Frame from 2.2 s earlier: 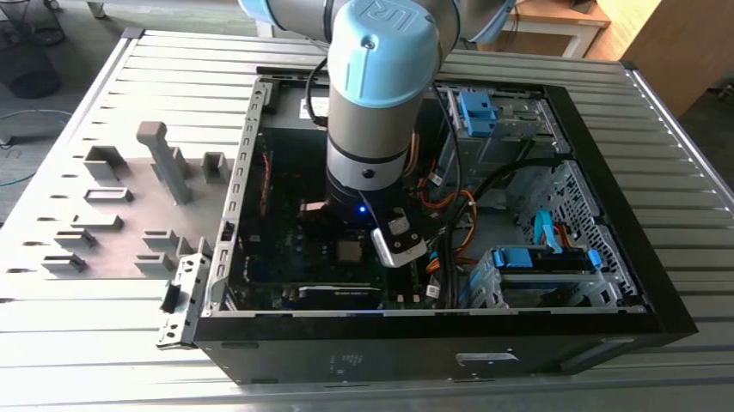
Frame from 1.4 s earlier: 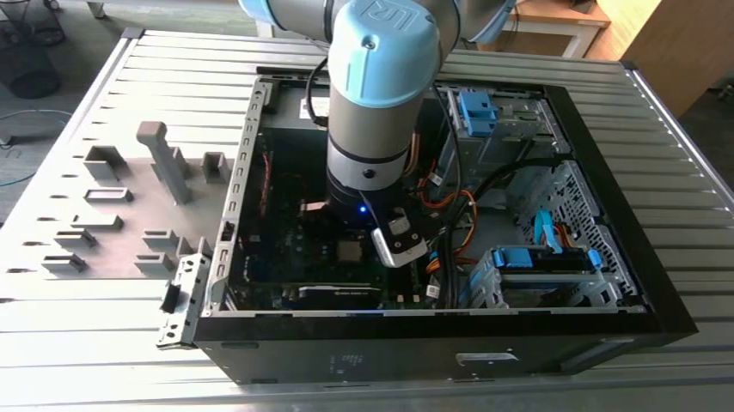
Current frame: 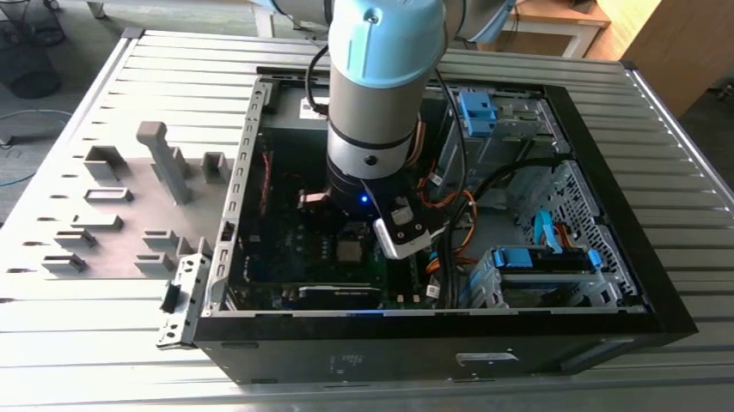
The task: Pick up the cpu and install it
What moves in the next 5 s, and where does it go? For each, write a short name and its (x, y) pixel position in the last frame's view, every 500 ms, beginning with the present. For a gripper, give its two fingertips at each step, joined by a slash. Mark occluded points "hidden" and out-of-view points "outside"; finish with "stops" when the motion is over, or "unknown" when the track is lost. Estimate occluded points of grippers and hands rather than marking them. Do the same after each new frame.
gripper: (374, 248)/(341, 248) (374, 248)/(341, 248) (374, 247)/(341, 247) (374, 246)/(341, 245) (375, 243)/(341, 242) (375, 240)/(341, 240) (375, 241)/(341, 240) (375, 241)/(341, 240) (375, 241)/(341, 240) (368, 241)/(348, 241) (361, 241)/(355, 241)

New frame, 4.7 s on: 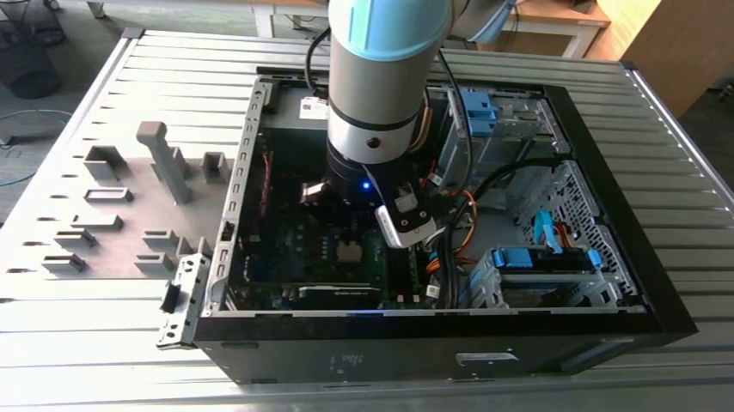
metal CPU socket cover: (349, 228) (349, 228) (349, 227) (349, 227) (349, 224) (349, 222) (349, 220) (349, 217) (349, 213) stops
gripper: (365, 241)/(351, 241) (359, 241)/(358, 241) (358, 241)/(358, 241) (358, 240)/(358, 240) (359, 236)/(358, 236) (359, 236)/(358, 236) (359, 236)/(358, 236) (360, 236)/(359, 236) (362, 236)/(362, 236) stops

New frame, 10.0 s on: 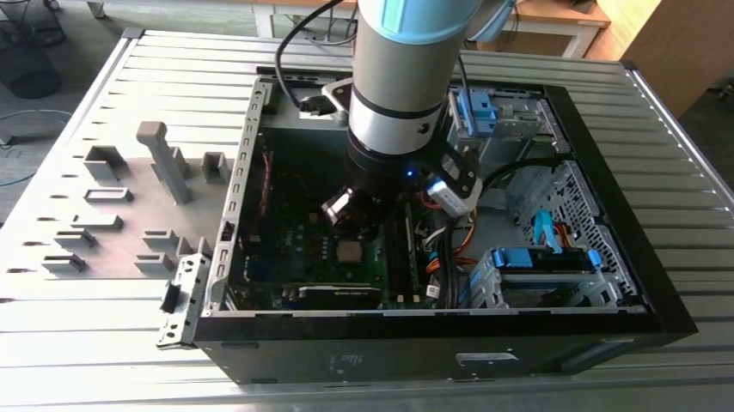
gripper: (373, 237)/(373, 237) (373, 237)/(373, 237) (373, 237)/(373, 237) (373, 236)/(373, 236) (373, 233)/(372, 233) (372, 228)/(372, 228) (372, 227)/(372, 227) (372, 229)/(372, 229) (376, 229)/(375, 229) (379, 227)/(379, 227) (382, 225)/(381, 225)

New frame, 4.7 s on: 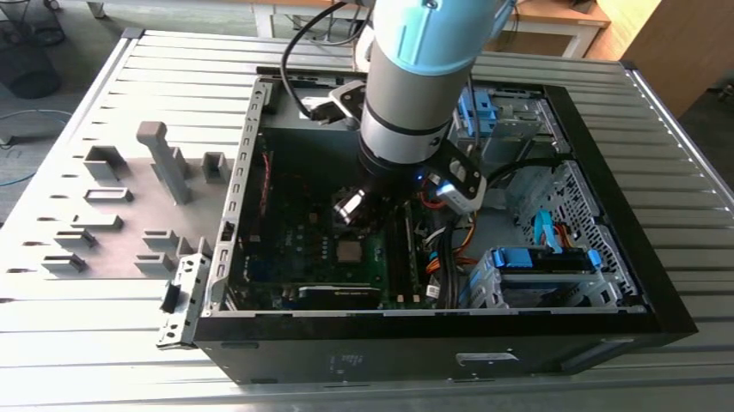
gripper: (380, 226)/(379, 226) (382, 224)/(382, 224) (382, 221)/(382, 221) (383, 221)/(382, 221) (385, 220)/(385, 220) (388, 218)/(388, 218) (388, 216)/(388, 217) (389, 216)/(389, 216) (391, 213)/(391, 213) (391, 207)/(390, 207) (390, 206)/(390, 207)

